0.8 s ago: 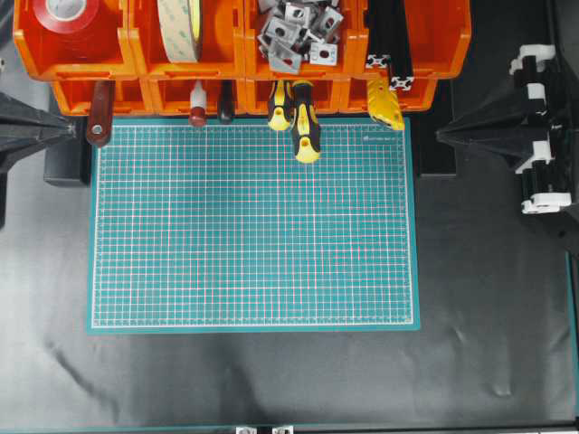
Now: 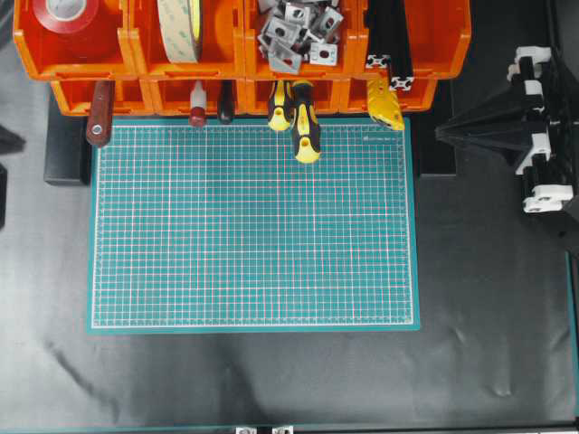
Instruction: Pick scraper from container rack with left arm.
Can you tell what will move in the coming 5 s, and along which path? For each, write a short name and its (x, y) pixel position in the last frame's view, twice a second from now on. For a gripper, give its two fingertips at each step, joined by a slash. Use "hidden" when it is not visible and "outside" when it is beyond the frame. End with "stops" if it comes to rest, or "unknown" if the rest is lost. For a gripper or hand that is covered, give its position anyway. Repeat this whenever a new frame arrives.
wooden-handled metal scraper: (103, 83) (103, 83) (103, 83) (103, 83) (103, 83) (105, 85) (98, 108) (114, 174) (198, 234) (277, 199) (282, 197)
robot's left gripper: (24, 130)/(23, 138) (80, 121)/(80, 128) (73, 148)/(74, 154) (79, 138)/(88, 173) (95, 93)/(112, 160) (99, 102)/(109, 141) (93, 136)/(100, 162) (55, 201)/(59, 224) (182, 279)/(176, 295) (277, 210)/(269, 225) (282, 215)/(274, 230)
robot's right gripper: (442, 132)/(441, 121) (442, 130)/(441, 120) (442, 130)/(441, 120) (443, 134)/(442, 124) (448, 138)/(447, 128) (452, 137)/(451, 127) (455, 135)/(454, 126) (461, 133)/(460, 123) (484, 128)/(483, 118) (491, 117)/(490, 107) (491, 116)/(490, 107)

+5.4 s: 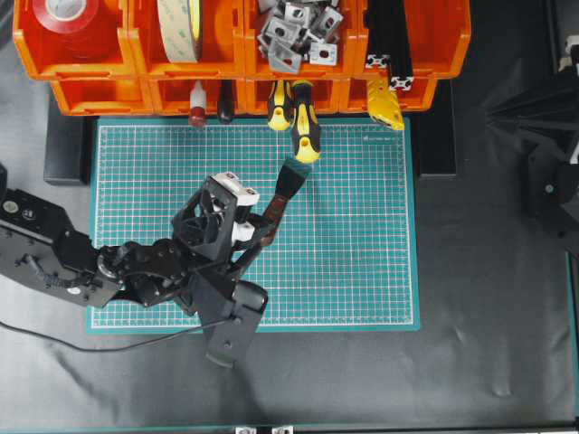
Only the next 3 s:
wooden-handled metal scraper: (278, 204) (265, 216) (258, 220) stops
robot's left gripper: (275, 220)/(267, 239) (246, 203)/(245, 264) (198, 235)/(209, 294) (157, 236)/(163, 304) (75, 184)/(66, 263) (1, 117)/outside outside

